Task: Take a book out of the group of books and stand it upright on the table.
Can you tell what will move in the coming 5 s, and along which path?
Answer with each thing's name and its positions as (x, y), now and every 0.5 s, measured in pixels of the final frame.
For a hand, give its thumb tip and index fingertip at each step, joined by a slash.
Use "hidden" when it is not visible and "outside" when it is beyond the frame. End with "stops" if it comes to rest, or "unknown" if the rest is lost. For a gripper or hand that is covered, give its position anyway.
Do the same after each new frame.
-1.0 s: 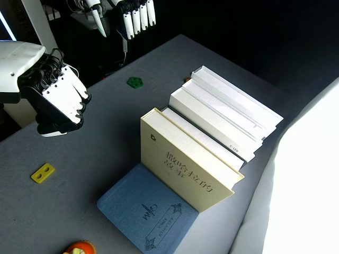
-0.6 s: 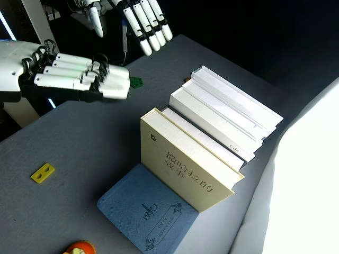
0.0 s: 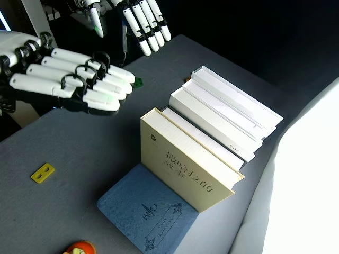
black hardcover book: (193, 156) (193, 156) (193, 156) (193, 156) (193, 156) (190, 152) (183, 147) (183, 147) (183, 147) (180, 145) (171, 140)
left robot hand: (59, 80)/(133, 78) (90, 80)/(161, 75) (119, 91)/(188, 88) (131, 97)/(188, 107) (135, 101)/(174, 116) (123, 94)/(164, 110) (103, 80)/(145, 99) (87, 73)/(131, 91) (90, 72)/(150, 93) (99, 80)/(150, 97) (90, 77)/(137, 91)

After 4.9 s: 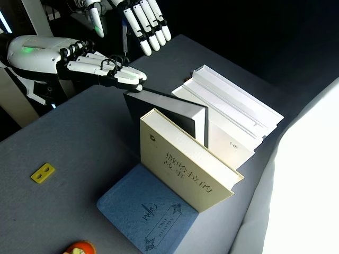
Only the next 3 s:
black hardcover book: (173, 140) (163, 139) (161, 143) (158, 145) stops
left robot hand: (90, 74)/(140, 89) (90, 87)/(127, 102) (91, 102)/(123, 116) (77, 93)/(114, 109) (49, 71)/(104, 88) (61, 88)/(81, 111) (59, 91)/(71, 114)
right robot hand: (102, 36)/(148, 55) (102, 36)/(148, 55) (102, 36)/(148, 55) (102, 36)/(149, 55) (101, 36)/(148, 55) (105, 37)/(134, 50) (112, 35)/(132, 39)

